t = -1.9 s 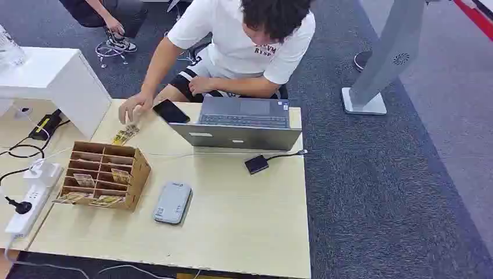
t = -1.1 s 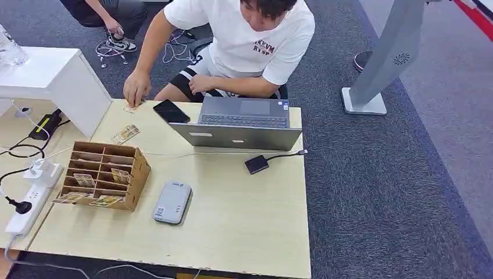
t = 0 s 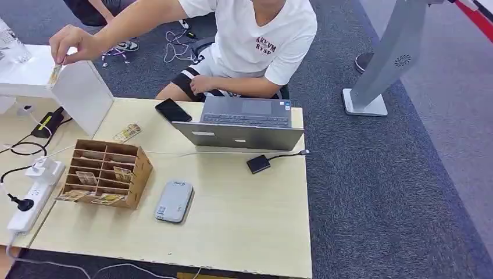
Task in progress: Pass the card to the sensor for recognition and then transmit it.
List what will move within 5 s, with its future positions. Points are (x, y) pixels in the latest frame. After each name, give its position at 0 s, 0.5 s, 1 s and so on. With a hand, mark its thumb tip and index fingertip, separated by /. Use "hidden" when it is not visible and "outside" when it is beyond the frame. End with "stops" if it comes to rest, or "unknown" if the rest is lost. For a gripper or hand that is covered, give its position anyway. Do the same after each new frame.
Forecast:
yellow printed card: (55, 75) (72, 87) (103, 118) (118, 123) (121, 121) (133, 132) (154, 160) (155, 170) (157, 179) (164, 186) (174, 190)
robot hand: outside (73, 148)/(32, 106) (110, 126)/(90, 79) (122, 131)/(105, 83) (121, 126)/(116, 102) (133, 136)/(135, 130) (157, 167)/(160, 160) (158, 175)/(161, 168) (159, 183)/(161, 175) (166, 190)/(169, 180) (176, 193)/(180, 184)
human hand on the left: (65, 62)/(59, 63) (89, 75)/(84, 74) (121, 106)/(115, 107) (141, 113)/(135, 116) (152, 99)/(146, 100) (167, 79)/(162, 79) (183, 56)/(178, 58) (183, 55)/(179, 56) (183, 53)/(179, 55) stops
human hand on the right: (193, 79)/(193, 91) (191, 79)/(190, 92) (190, 78)/(189, 91) (189, 79)/(189, 91) (188, 79)/(188, 91) (187, 79)/(188, 91) (188, 78)/(190, 89) (190, 76)/(192, 87) (193, 73)/(194, 84) (189, 72)/(191, 83) (181, 71)/(184, 81)

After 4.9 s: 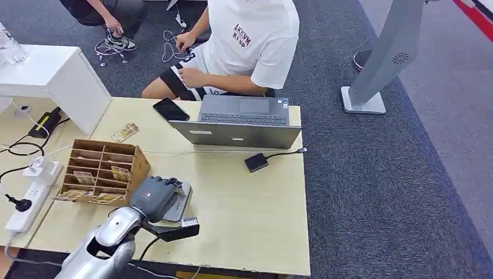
yellow printed card: (174, 190) (175, 190) (173, 187) (171, 183) (162, 149) (153, 115) (140, 81) (134, 76) (126, 99) (126, 112) (133, 115)
robot hand: (176, 193)/(180, 184) (177, 193)/(180, 183) (175, 190)/(178, 180) (172, 186)/(174, 176) (161, 152)/(163, 143) (151, 118)/(152, 110) (138, 86)/(139, 77) (138, 80)/(132, 54) (150, 136)/(142, 103) (145, 186)/(140, 151) (128, 212)/(128, 171)
human hand on the left: (184, 50)/(180, 52) (183, 51)/(180, 52) (183, 49)/(179, 50) (183, 48)/(180, 49) (173, 55)/(164, 53) (163, 61)/(149, 56) (147, 69)/(137, 61) (141, 77)/(138, 70) (135, 96)/(130, 93) (147, 90)/(142, 89) (177, 60)/(172, 61)

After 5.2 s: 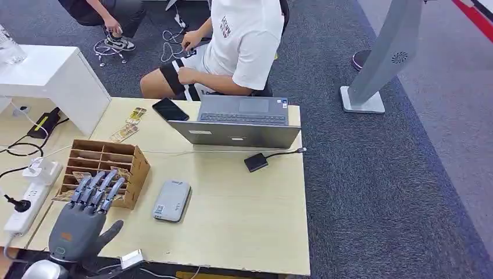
wooden slotted organizer: (105, 174) (105, 174) (105, 174) (105, 174) (105, 174) (105, 174) (105, 174) (105, 174) (105, 174) (105, 174) (97, 181)
robot hand: (121, 223)/(122, 179) (111, 223)/(110, 178) (102, 224)/(99, 178) (102, 223)/(99, 177) (97, 223)/(92, 178) (98, 221)/(93, 176) (99, 219)/(93, 175) (99, 217)/(94, 173) (103, 210)/(101, 183) (107, 204)/(108, 192) (108, 200)/(109, 191)
human hand on the left: (189, 49)/(184, 49) (190, 45)/(186, 48) (191, 42)/(186, 46) (187, 48)/(183, 50) (176, 55)/(173, 57) (178, 55)/(174, 57) stops
human hand on the right: (181, 70)/(180, 81) (190, 65)/(191, 76) (196, 62)/(199, 73) (190, 67)/(193, 78) stops

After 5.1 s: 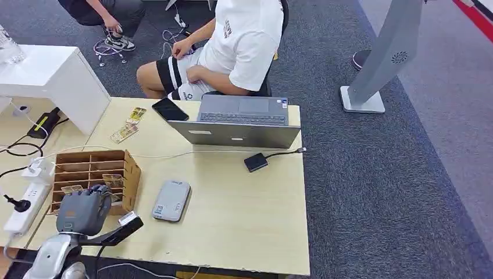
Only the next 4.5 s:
yellow printed card: (106, 199) (110, 187) hidden hidden hidden hidden (113, 132) (110, 141) (116, 136) (120, 133)
wooden slotted organizer: (96, 183) (96, 181) (96, 181) (96, 181) (96, 181) (96, 181) (97, 181) (97, 180) (102, 174) (106, 170)
robot hand: (109, 200)/(109, 190) (115, 190)/(114, 183) (113, 158)/(112, 150) (110, 127)/(110, 118) (108, 107)/(101, 94) (105, 134)/(64, 99) (103, 151)/(42, 102) outside outside outside
human hand on the left: (180, 56)/(176, 57) (163, 36)/(158, 39) (146, 60)/(138, 60) (128, 85)/(118, 81) (114, 106)/(103, 101) (115, 115)/(106, 115) (114, 126)/(105, 130) (112, 139)/(101, 146) (119, 135)/(107, 142) (124, 133)/(111, 139)
human hand on the right: (189, 70)/(190, 80) (188, 70)/(189, 80) (182, 70)/(183, 81) (177, 71)/(177, 81) (173, 71)/(173, 82) (173, 71)/(173, 82) (173, 72)/(173, 82) stops

